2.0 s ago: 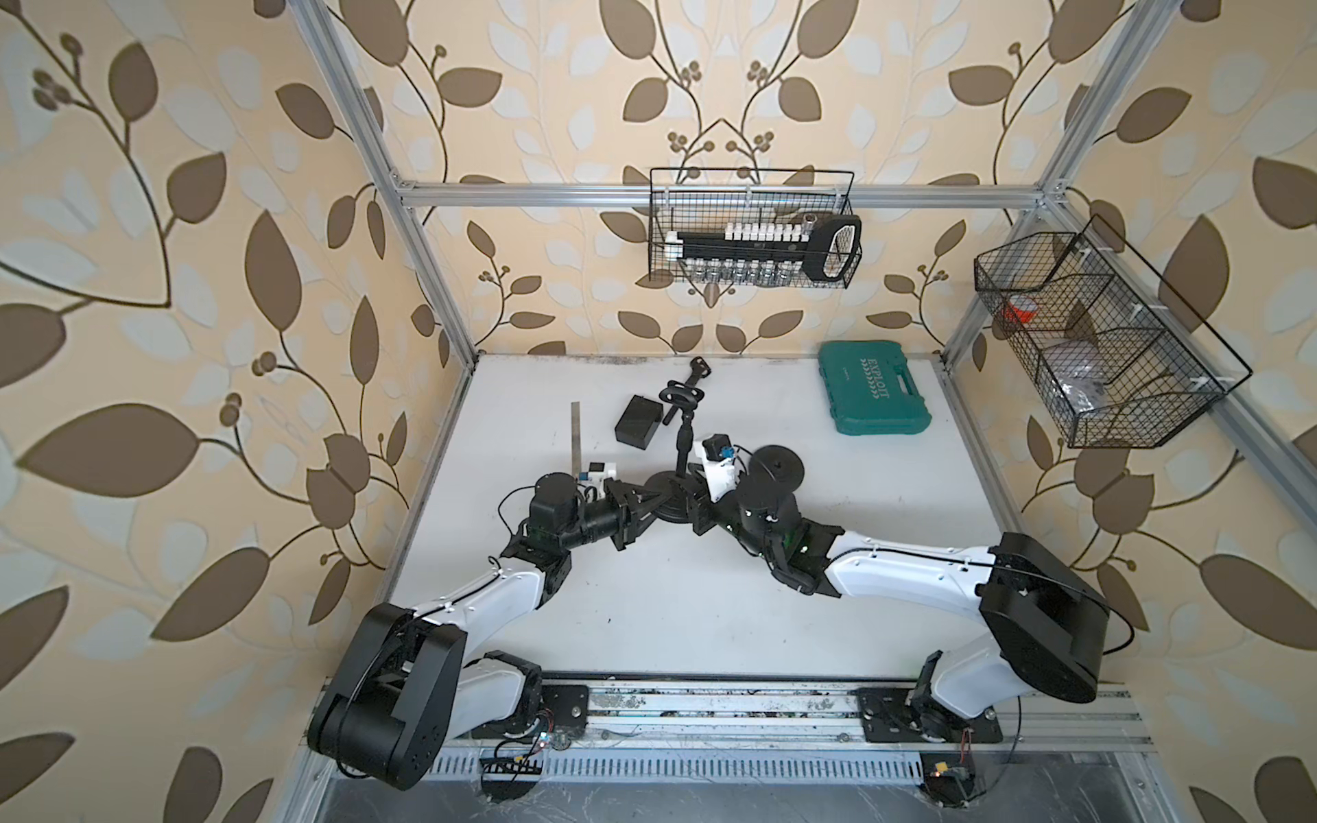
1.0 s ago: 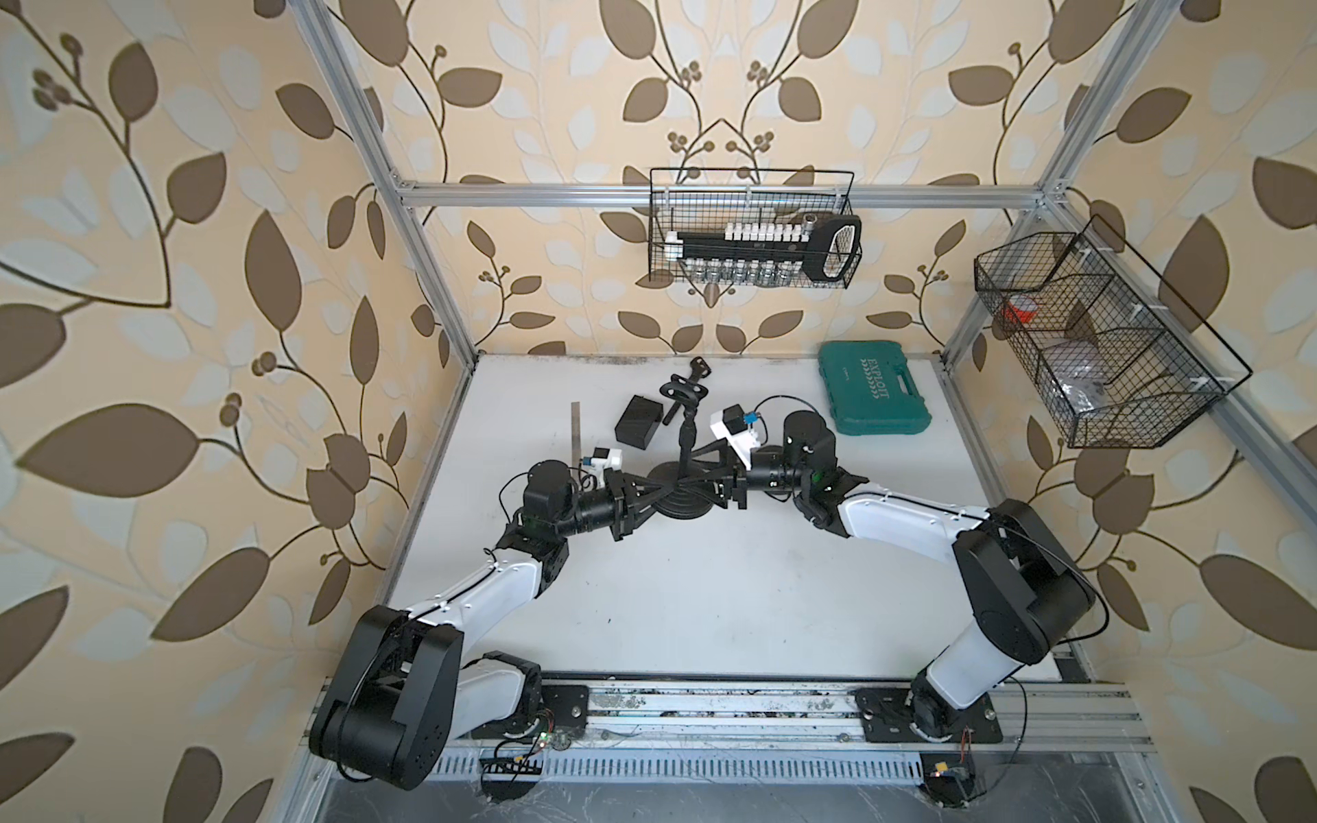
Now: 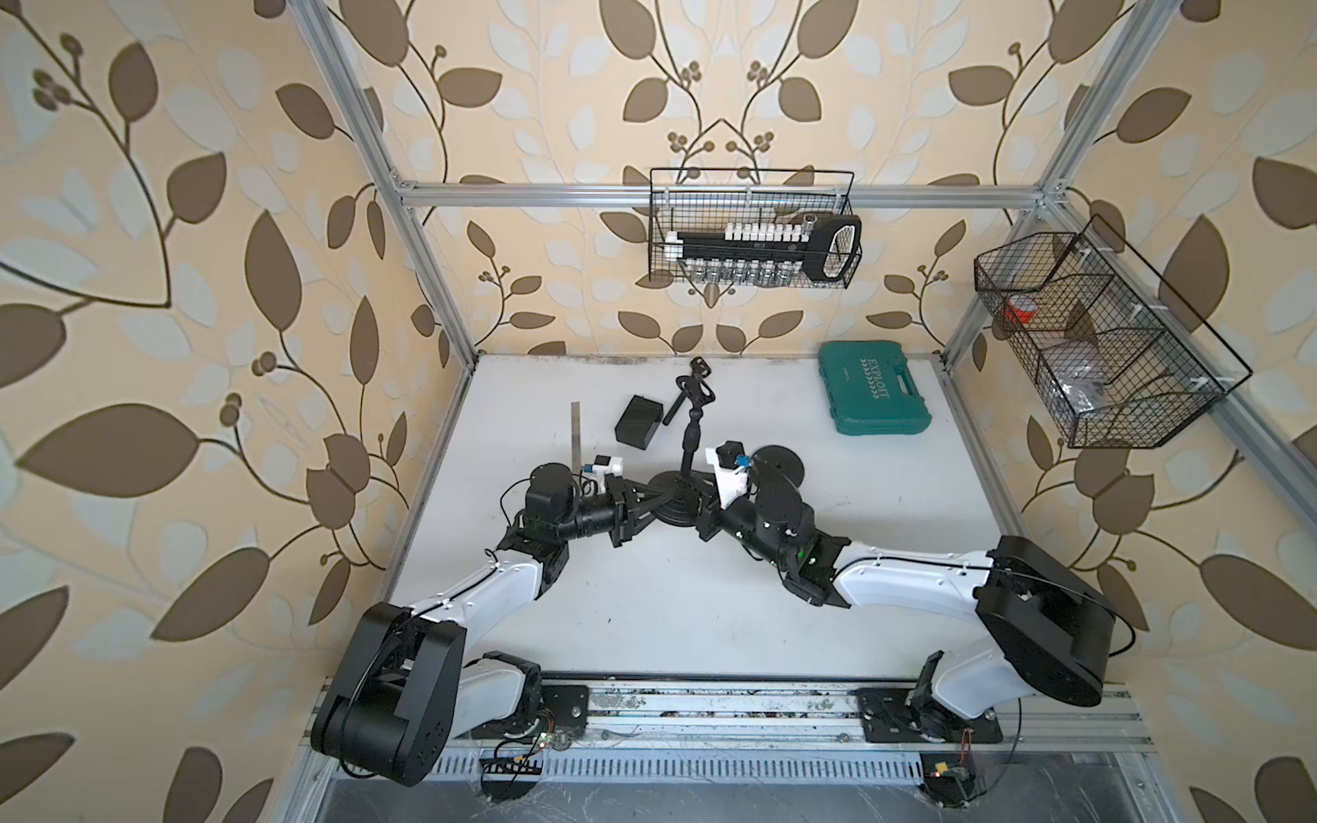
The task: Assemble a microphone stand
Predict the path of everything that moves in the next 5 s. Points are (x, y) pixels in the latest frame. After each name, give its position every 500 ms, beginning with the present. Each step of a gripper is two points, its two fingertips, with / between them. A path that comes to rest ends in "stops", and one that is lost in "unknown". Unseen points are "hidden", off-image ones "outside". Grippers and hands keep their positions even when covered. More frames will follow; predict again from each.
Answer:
robot's right gripper: (677, 479)/(683, 475) (680, 489)/(704, 471) (698, 480)/(707, 455) (680, 486)/(684, 468) (673, 476)/(674, 467) (673, 477)/(676, 471) (671, 474)/(678, 470) (695, 478)/(710, 455) (685, 485)/(689, 467) stops

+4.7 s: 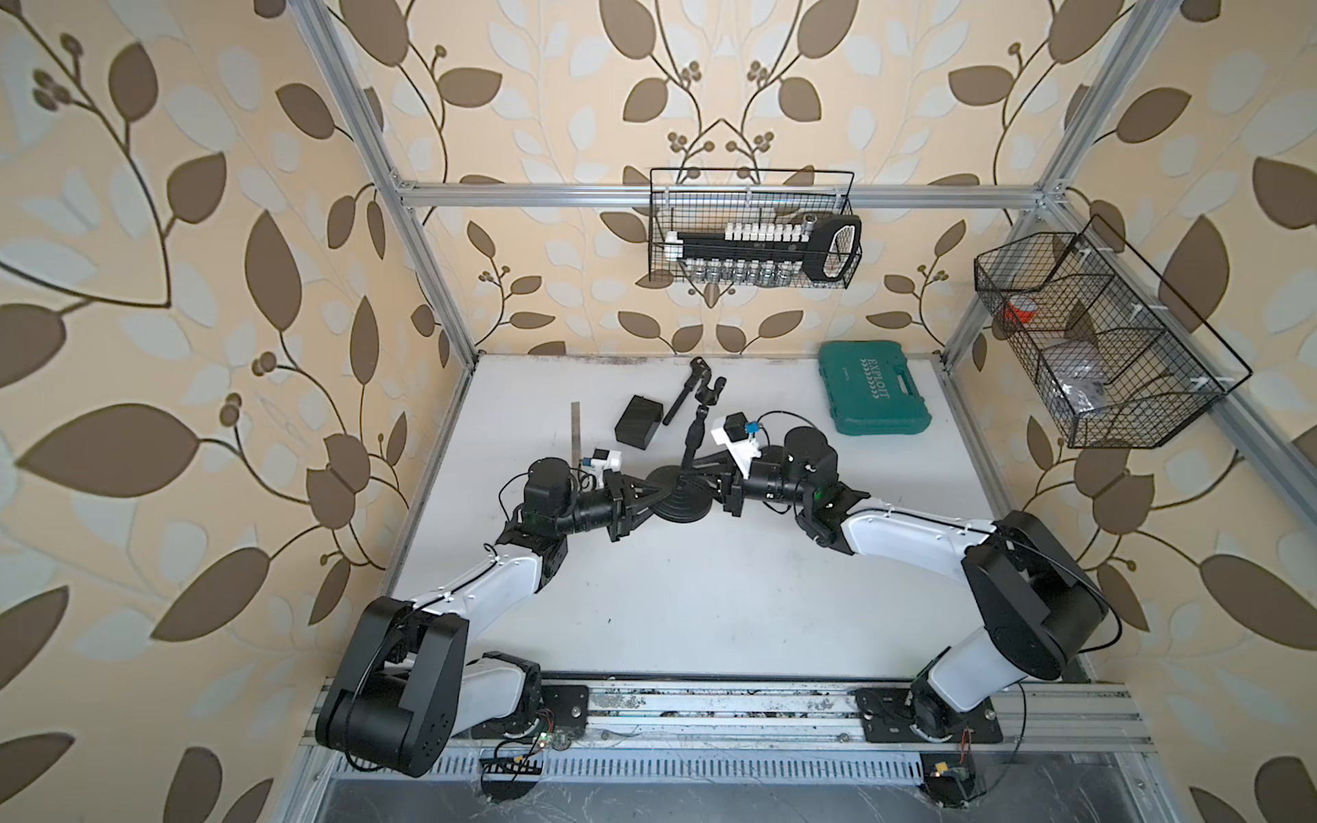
robot's right gripper: (681, 474)/(683, 468) (677, 475)/(682, 471) (688, 489)/(703, 465) (681, 483)/(685, 460) (678, 473)/(679, 466) (675, 469)/(681, 465) (688, 481)/(707, 456) (691, 481)/(695, 458) (684, 471)/(684, 463) (681, 470)/(685, 465) (693, 482)/(713, 460)

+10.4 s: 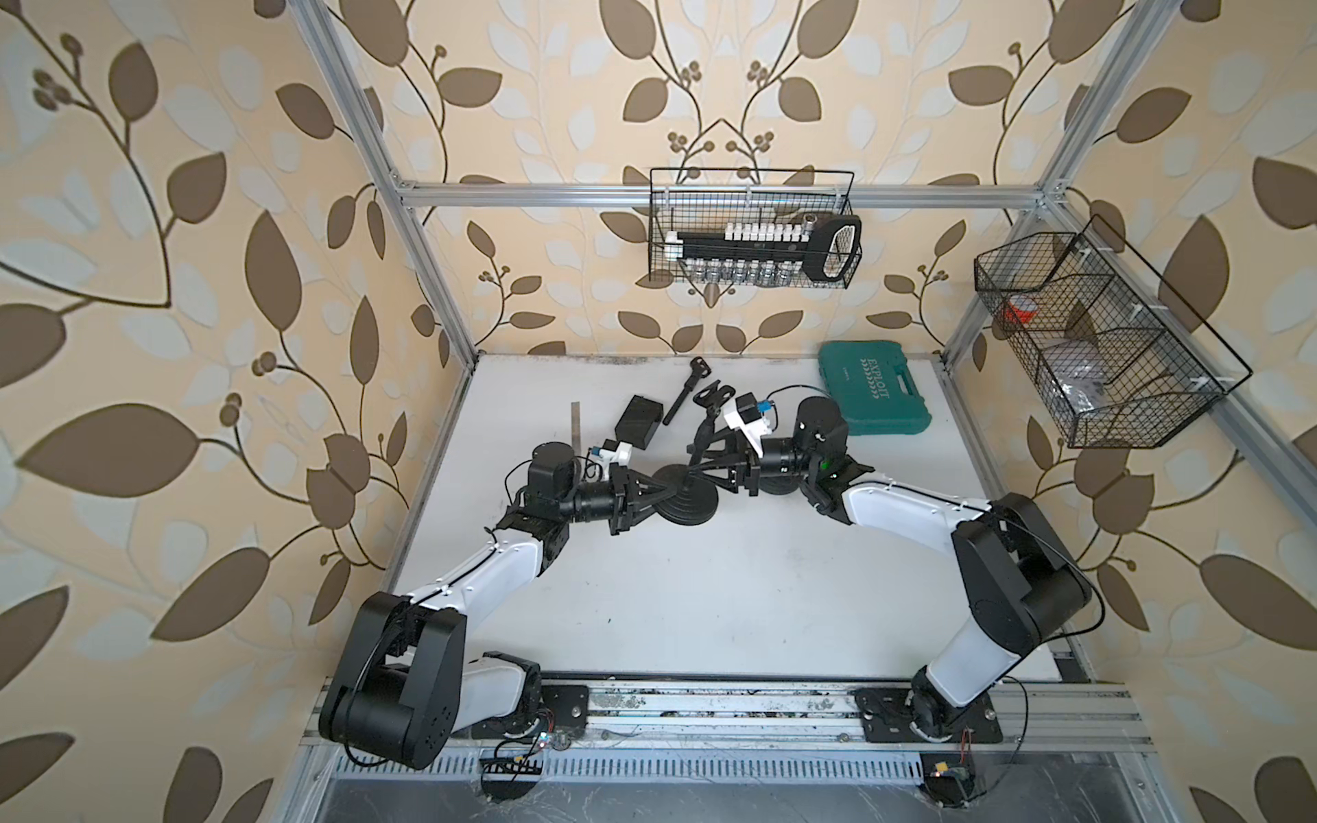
black round stand base: (685, 496) (683, 496) (679, 496) (671, 469) (642, 416) (632, 424) (631, 463) (603, 474) (604, 480) (603, 487) (603, 491)
black pole with microphone clip: (706, 428) (705, 428) (704, 428) (704, 407) (704, 377) (697, 395) (677, 412) (637, 416) (629, 422) (612, 433) (599, 442)
robot's left gripper: (673, 497)/(675, 490) (673, 494)/(675, 486) (669, 497)/(671, 490) (662, 472)/(665, 466) (637, 422)/(643, 419) (624, 422)/(632, 419) (626, 464)/(631, 458) (601, 480)/(605, 473) (596, 487)/(605, 473) (581, 510)/(592, 495) (579, 525)/(590, 512)
robot's right gripper: (689, 470)/(688, 451) (685, 461)/(686, 454) (684, 461)/(691, 458) (722, 465)/(750, 450) (764, 466)/(798, 453) (765, 473)/(799, 459) (773, 475)/(807, 462) stops

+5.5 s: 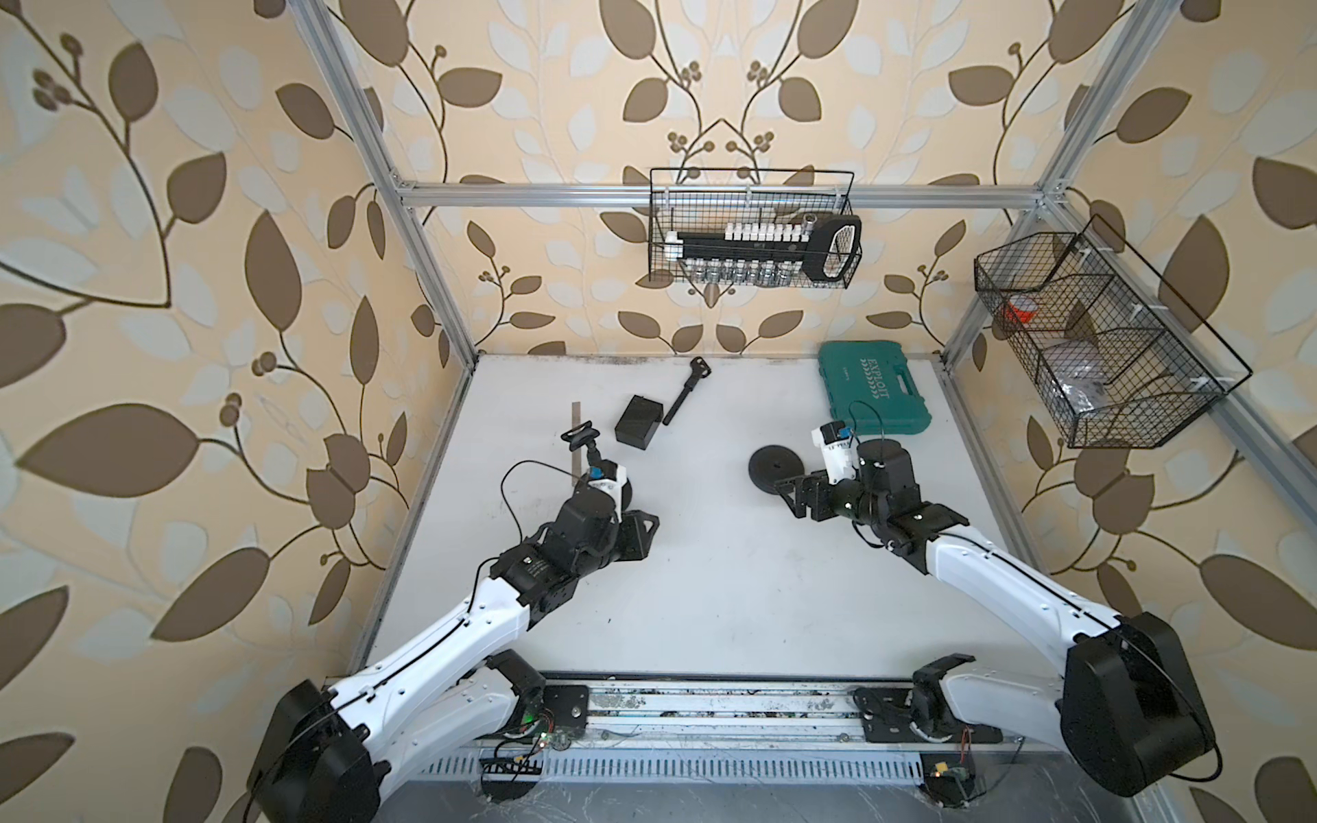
black pole with microphone clip: (687, 389) hidden (687, 389) (687, 389) (687, 389) (688, 390) (692, 393) (701, 392) (731, 389) (737, 418) (727, 431)
robot's left gripper: (641, 523)/(656, 521) (702, 422)/(727, 429) (675, 391)/(697, 397) (683, 399)/(700, 406) (675, 389)/(694, 399) (678, 396)/(693, 403) (684, 400)/(693, 405) (690, 409)/(695, 411) (719, 405)/(725, 407) (732, 440)/(739, 442) (713, 454)/(719, 456)
robot's right gripper: (777, 485)/(811, 477) (781, 468)/(817, 468) (785, 464)/(817, 471) (780, 470)/(809, 476) (784, 473)/(814, 478) (786, 473)/(816, 477) (787, 468)/(818, 471) (797, 466)/(830, 469) (787, 466)/(818, 469) (783, 461)/(812, 463) (774, 464)/(802, 464)

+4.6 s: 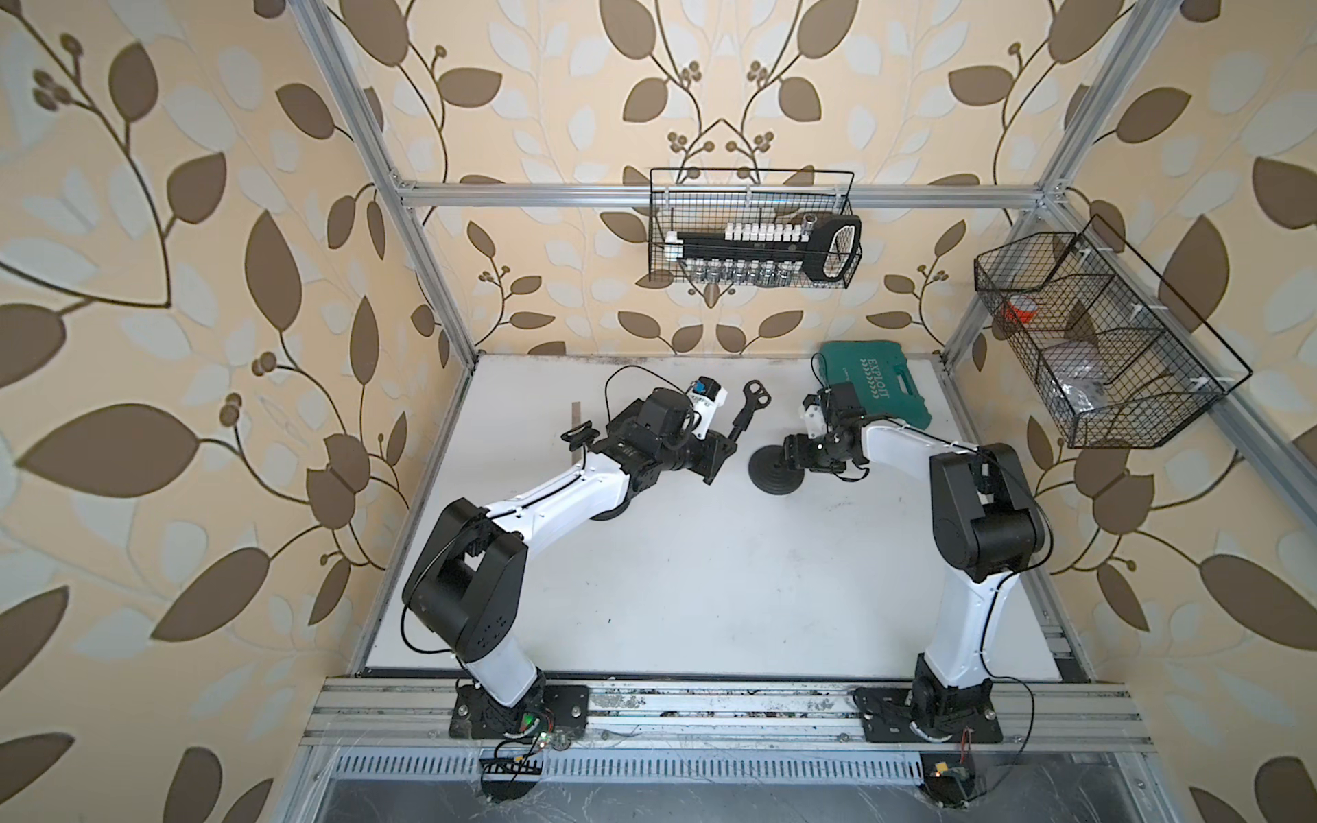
black round stand base: (776, 469) (764, 490) (752, 513) (745, 527) stops
black pole with microphone clip: (737, 426) (726, 432) (716, 438) (721, 446) (750, 455) (766, 460) (774, 462) (778, 456) (772, 450) (762, 452) (757, 449)
robot's left gripper: (728, 445)/(734, 448) (710, 456)/(716, 459) (698, 469)/(705, 472) (706, 473)/(712, 476) (737, 476)/(742, 479) (753, 482)/(758, 487) (758, 488)/(764, 493) (737, 480)/(762, 499) (729, 486)/(749, 501) (740, 501)/(753, 514) (743, 504)/(751, 512)
robot's right gripper: (780, 461)/(810, 463) (771, 465)/(799, 464) (748, 512)/(773, 505) (765, 458)/(791, 455) (774, 458)/(787, 464) (771, 455)/(780, 462) (775, 456)/(781, 461) (785, 447)/(790, 450) (769, 450)/(772, 445) (760, 447)/(761, 443) (755, 445)/(755, 441)

